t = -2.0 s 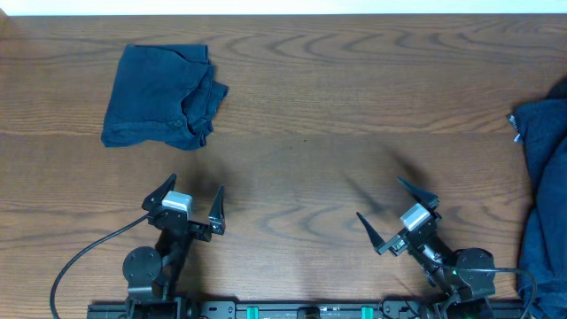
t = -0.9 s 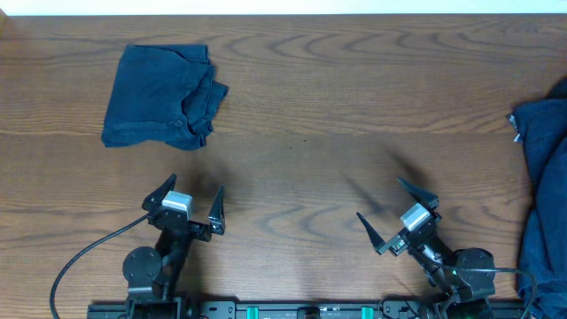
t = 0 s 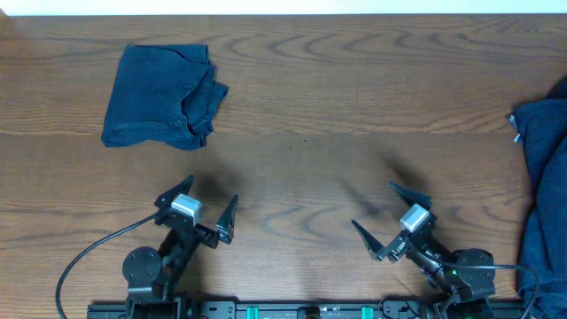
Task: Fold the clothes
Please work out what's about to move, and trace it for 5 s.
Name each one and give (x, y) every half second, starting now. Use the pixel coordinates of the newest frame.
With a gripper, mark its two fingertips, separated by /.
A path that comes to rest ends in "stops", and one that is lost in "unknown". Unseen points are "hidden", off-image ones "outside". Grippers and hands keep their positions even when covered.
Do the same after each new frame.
loose navy blue shorts: (547, 204) (547, 204) (547, 204) (547, 204) (547, 204) (547, 204) (480, 187) (396, 166) (357, 156) (351, 155) (351, 155)
robot's left gripper: (197, 176)/(238, 196) (203, 176)/(241, 193) (201, 128)/(238, 135) (217, 141)/(250, 150) (206, 173)/(242, 173) (202, 172)/(239, 173) (156, 148)/(205, 148) (142, 148)/(194, 147) (156, 154)/(205, 154) (199, 154)/(241, 154) (229, 133)/(263, 139)
robot's right gripper: (354, 221)/(388, 186) (367, 207)/(404, 177) (354, 147)/(392, 135) (441, 85)/(484, 100) (562, 104)/outside outside (528, 85)/(528, 85) (333, 108)/(336, 108) (329, 114)/(363, 106) (377, 136)/(391, 136) (420, 135)/(420, 135)

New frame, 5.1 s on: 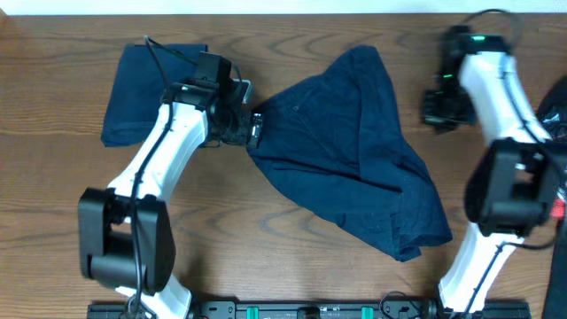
loose navy blue shorts: (351, 155) (351, 155) (345, 155) (344, 152) (344, 151) (347, 147) (348, 146) (341, 142) (329, 130) (322, 123) (322, 123)
robot's left gripper: (230, 129)/(264, 135) (241, 135)/(254, 138) (246, 142)/(246, 142) (232, 144)/(233, 144) (230, 146)/(231, 146) (230, 147)/(231, 147) (229, 141)/(230, 141) (226, 158)/(227, 158) (231, 167)/(245, 167) (232, 167)/(252, 166) (231, 167)/(252, 166)
robot's right gripper: (439, 132)/(439, 132) (406, 140)/(427, 144) (385, 171)/(385, 171) (460, 110)/(488, 121) (403, 158)/(435, 166) (469, 146)/(469, 146) (457, 126)/(479, 139) (397, 154)/(402, 155) (385, 97)/(385, 97) (376, 88)/(397, 101) (389, 144)/(411, 155)

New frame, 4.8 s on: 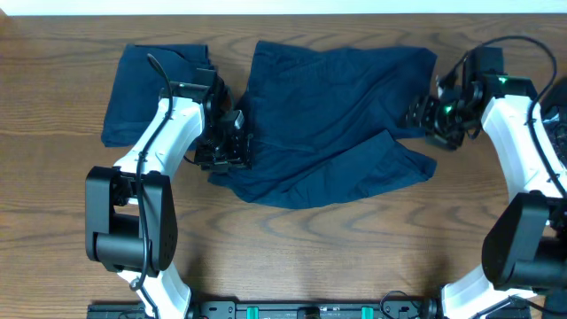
loose navy blue shorts: (322, 123) (322, 123) (339, 121) (351, 128) (352, 137) (338, 146) (330, 154) (325, 160) stops
robot's left gripper: (231, 167)/(252, 166) (226, 169)/(248, 169) (216, 171)/(238, 172) (226, 173)/(248, 173) (267, 187)/(278, 189) (236, 189)/(237, 189) (227, 195)/(228, 195) (213, 187)/(219, 187) (243, 125)/(248, 126) (246, 122)/(255, 124) (244, 136)/(255, 138)
robot's right gripper: (398, 127)/(422, 140) (372, 143)/(375, 144) (441, 169)/(445, 170) (441, 162)/(465, 172) (419, 181)/(436, 189) (413, 187)/(432, 197) (432, 220)/(432, 220) (433, 176)/(441, 181) (418, 118)/(422, 121) (407, 98)/(409, 99) (389, 62)/(389, 63)

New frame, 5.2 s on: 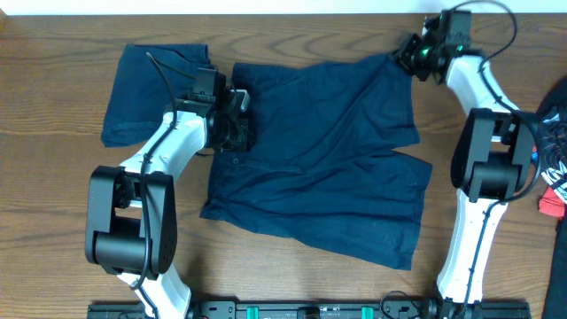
loose navy blue shorts: (322, 159) (322, 159) (322, 159) (322, 159) (322, 158) (317, 162) (311, 166) (312, 148) (312, 155) (316, 150) (321, 144)
robot's left gripper: (242, 138)/(257, 140) (214, 159)/(237, 161) (217, 189)/(237, 191) (228, 196)/(229, 196) (227, 187)/(228, 187) (214, 192)/(215, 192) (208, 192)/(209, 193) (208, 192)/(209, 192) (203, 189)/(215, 189) (199, 193)/(220, 194) (212, 203)/(236, 202)
robot's right gripper: (391, 55)/(393, 57) (432, 71)/(447, 79) (427, 120)/(451, 128) (403, 204)/(423, 212) (396, 233)/(397, 233) (418, 218)/(418, 218) (398, 198)/(414, 208) (419, 158)/(419, 158) (414, 188)/(429, 201) (397, 243)/(397, 243) (435, 178)/(435, 178)

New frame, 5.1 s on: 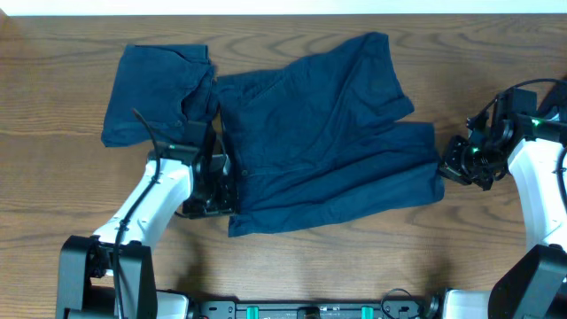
loose navy blue shorts: (322, 143) (323, 149) (327, 154) (332, 149) (329, 150) (327, 151) (327, 150) (335, 145) (337, 145) (346, 133) (360, 131)
robot's left gripper: (218, 211)/(241, 210) (251, 222)/(252, 222) (239, 207)/(240, 207) (233, 155)/(234, 155) (214, 173)/(236, 175) (216, 190)/(238, 192) (216, 192)/(238, 194) (213, 200)/(237, 202) (227, 200)/(254, 202) (250, 216)/(251, 216) (185, 82)/(187, 83)
robot's right gripper: (439, 171)/(439, 171) (439, 171)/(439, 171) (469, 170)/(469, 170) (442, 123)/(442, 123) (430, 136)/(448, 144) (408, 169)/(421, 174) (397, 172)/(397, 172) (443, 162)/(443, 162) (448, 168)/(448, 168) (447, 163)/(447, 163) (514, 96)/(514, 96)

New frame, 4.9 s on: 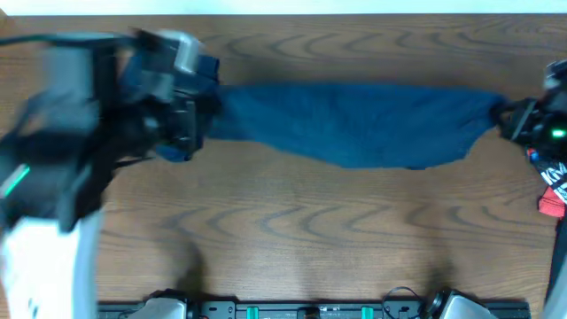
loose navy blue shorts: (356, 121) (377, 168) (496, 159) (494, 139) (440, 100) (428, 94) (446, 101) (437, 100) (429, 102) (434, 111) (425, 105)
robot's left gripper: (211, 91)/(212, 91) (120, 99)/(122, 99) (199, 134)/(202, 134) (243, 128)/(248, 132) (289, 154)/(301, 166) (320, 163)/(346, 197) (334, 135)/(360, 164) (295, 106)/(328, 126) (282, 98)/(313, 105) (282, 92)/(310, 105) (294, 101)/(310, 130)
robot's right gripper: (497, 107)/(497, 107) outside outside outside outside outside outside outside outside outside outside

